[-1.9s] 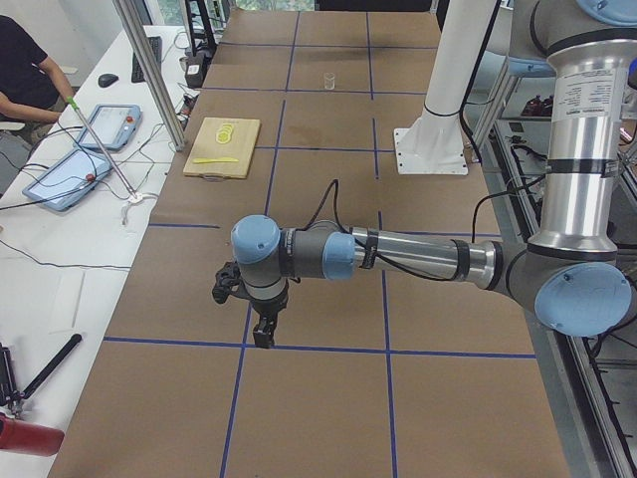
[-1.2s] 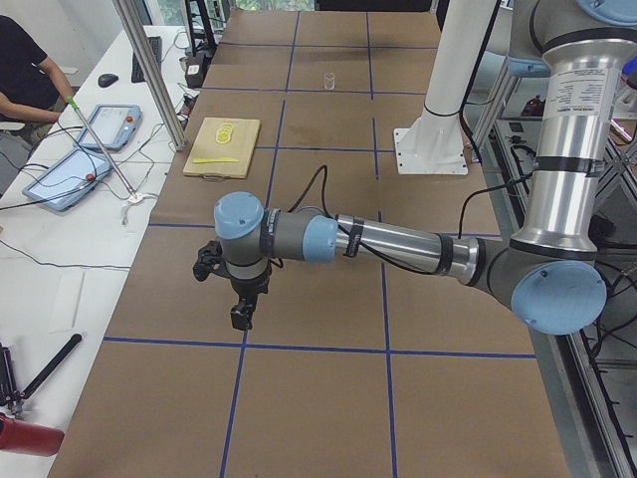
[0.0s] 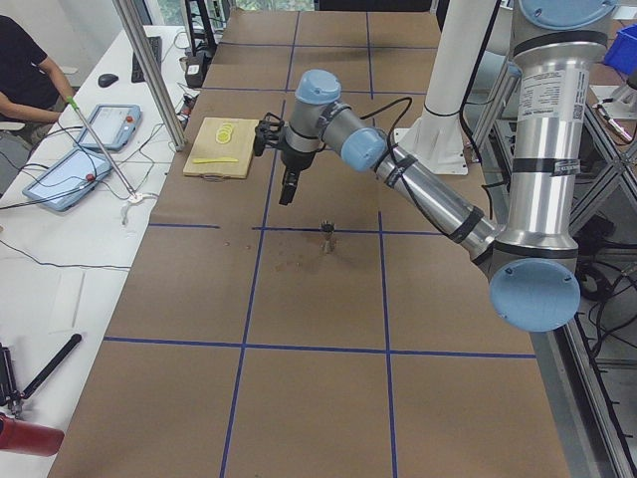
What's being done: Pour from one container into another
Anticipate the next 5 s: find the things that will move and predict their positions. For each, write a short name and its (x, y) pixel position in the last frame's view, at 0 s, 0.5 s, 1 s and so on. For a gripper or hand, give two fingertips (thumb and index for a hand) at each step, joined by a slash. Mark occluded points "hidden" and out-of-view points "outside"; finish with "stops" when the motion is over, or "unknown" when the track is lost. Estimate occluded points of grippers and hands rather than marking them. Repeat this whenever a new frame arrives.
robot's left gripper: (281, 205)/(286, 179) (318, 202)/(319, 176) (345, 213)/(340, 190) (360, 224)/(353, 203) (357, 231)/(347, 211) (343, 232)/(335, 211) (340, 239)/(335, 219) (337, 245)/(332, 226) (330, 250)/(324, 231) (326, 243)/(320, 225) (322, 244)/(317, 228)

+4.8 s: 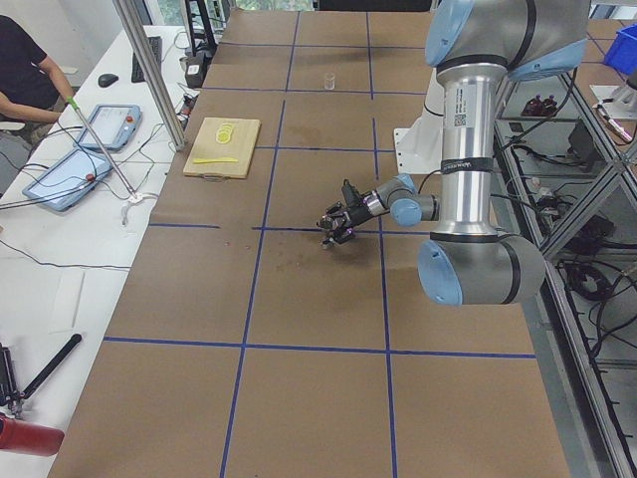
steel jigger: (327, 237) (327, 236) (327, 235) (325, 229) (323, 220) (321, 207) (317, 185) (314, 162) (310, 143) (304, 135) (300, 129)
robot's left gripper: (323, 242)/(318, 226) (321, 245)/(316, 230) (319, 243)/(316, 233) (317, 241)/(315, 234) (314, 231)/(313, 226) (313, 218)/(311, 213) (310, 193)/(309, 188) (303, 166)/(303, 162) (301, 144)/(302, 140) (297, 134)/(299, 131) (291, 135)/(293, 131)
robot's right gripper: (316, 9)/(316, 3) (316, 9)/(316, 3) (316, 10)/(316, 3) (316, 10)/(316, 3) (316, 10)/(317, 3) (316, 10)/(316, 3) (316, 10)/(316, 3) (316, 9)/(316, 2) (312, 11)/(311, 4) (310, 27)/(311, 20) (321, 46)/(322, 36)

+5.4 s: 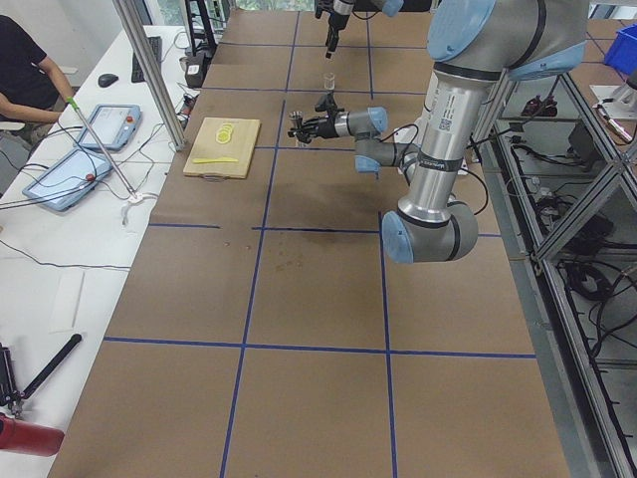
robot's right gripper: (328, 59)/(327, 48) (332, 62)/(330, 51) (331, 67)/(328, 55) (330, 70)/(327, 58) (333, 78)/(330, 66) (332, 87)/(329, 74) (331, 92)/(328, 79) (331, 92)/(327, 79) (328, 90)/(326, 82) (327, 88)/(325, 81) (326, 86)/(323, 79)

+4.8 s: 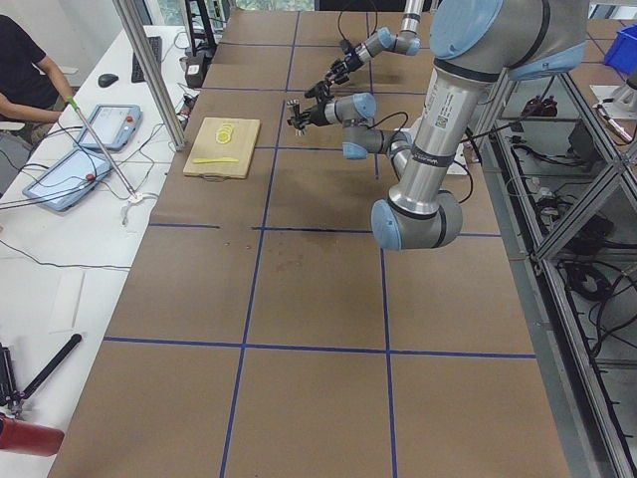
steel jigger: (296, 117) (301, 115) (306, 112) (309, 109) (309, 107) (309, 106) stops
small clear glass cup: (328, 79) (321, 77) (314, 75) (308, 70) (302, 63) (295, 57) stops
robot's left gripper: (289, 123)/(292, 121) (293, 124)/(296, 122) (298, 121)/(301, 119) (304, 113)/(307, 111) (303, 112)/(307, 109) (303, 110)/(306, 108) stops
robot's right gripper: (326, 86)/(324, 80) (321, 83)/(317, 76) (312, 85)/(308, 79) (306, 76)/(300, 69) (302, 70)/(296, 62) (295, 66)/(288, 56) stops

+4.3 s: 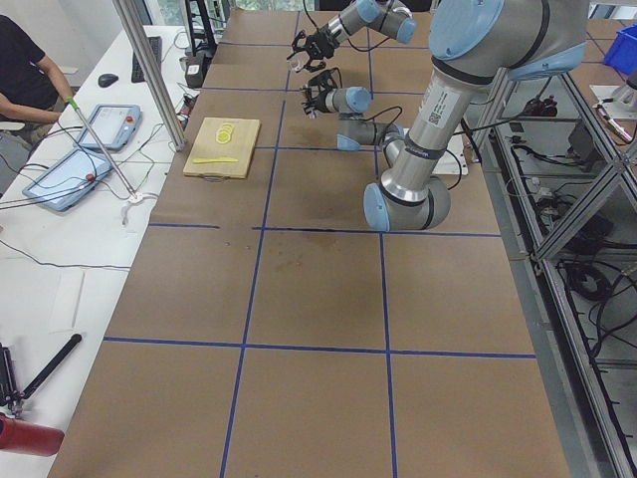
small clear glass cup: (297, 64) (297, 62) (297, 60) (297, 58) (299, 57) (299, 57) (299, 56) (298, 56) (294, 49) (290, 41) (292, 40)
robot's right gripper: (294, 71)/(286, 60) (295, 69)/(286, 58) (294, 67)/(286, 57) (293, 64)/(286, 54) (296, 64)/(289, 53) (295, 62)/(289, 51) (295, 62)/(289, 51) (296, 65)/(290, 52) (291, 58)/(285, 44) (284, 47)/(279, 33) (285, 42)/(282, 31)

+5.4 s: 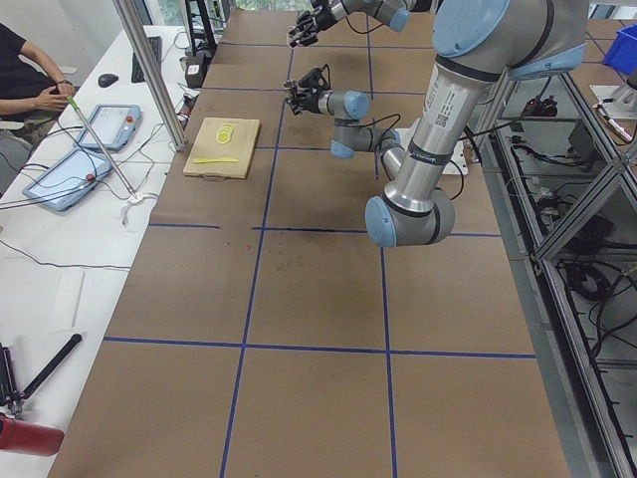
steel jigger: (293, 98) (284, 112) (280, 132) (280, 155) (279, 178) (281, 194) (285, 206) (291, 215) (297, 224) stops
small clear glass cup: (294, 39) (299, 43) (303, 46) (306, 49) (309, 52) (312, 56) (315, 63) stops
human hand on the left: (56, 88)/(67, 97) (42, 103)/(49, 109) (38, 109)/(43, 114) (41, 109)/(46, 114) stops
robot's left gripper: (287, 101)/(291, 98) (275, 115)/(278, 112) (268, 140)/(270, 137) (267, 167)/(269, 163) (270, 188)/(272, 183) (273, 206)/(274, 201) (277, 217)/(277, 212) (284, 225)/(285, 220) (289, 234)/(289, 229) stops
robot's right gripper: (290, 45)/(288, 37) (296, 53)/(296, 46) (298, 53)/(299, 46) (301, 53)/(302, 46) (305, 56)/(306, 50) (307, 61)/(308, 56) (311, 67)/(311, 62) (314, 70)/(314, 65) stops

